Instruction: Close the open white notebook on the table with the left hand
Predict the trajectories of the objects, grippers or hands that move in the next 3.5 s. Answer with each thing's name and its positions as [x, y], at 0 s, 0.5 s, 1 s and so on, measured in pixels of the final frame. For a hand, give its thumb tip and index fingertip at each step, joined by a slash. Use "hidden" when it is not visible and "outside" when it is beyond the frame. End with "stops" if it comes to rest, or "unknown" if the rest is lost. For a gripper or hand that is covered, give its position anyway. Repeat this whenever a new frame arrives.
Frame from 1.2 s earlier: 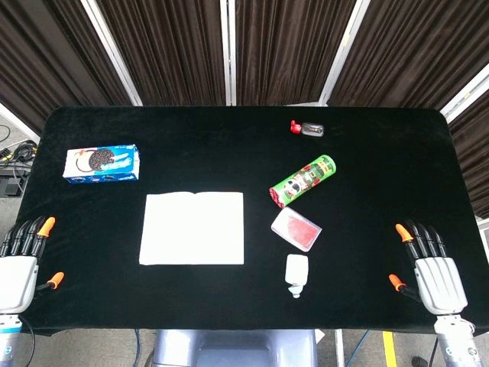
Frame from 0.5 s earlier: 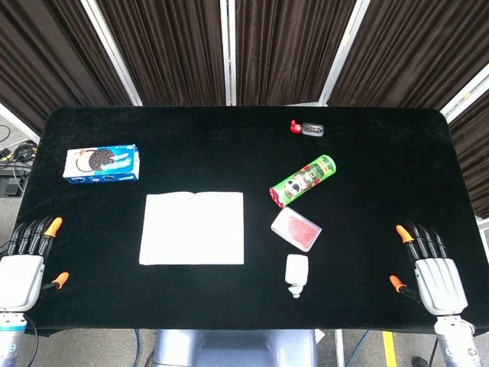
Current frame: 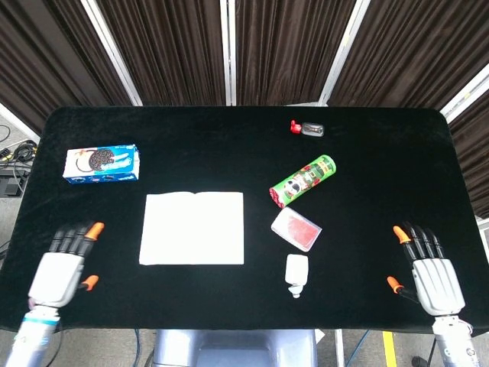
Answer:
white notebook: [193, 229] [193, 229] [193, 229] [193, 228] [195, 224] [202, 222] [219, 222] [219, 227]
left robot hand: [97, 277]/[102, 223] [142, 271]/[154, 228] [154, 267]/[168, 226] [157, 261]/[171, 222] [161, 255]/[176, 219] [167, 249]/[184, 209] [193, 232]/[209, 196] [160, 242]/[175, 200]

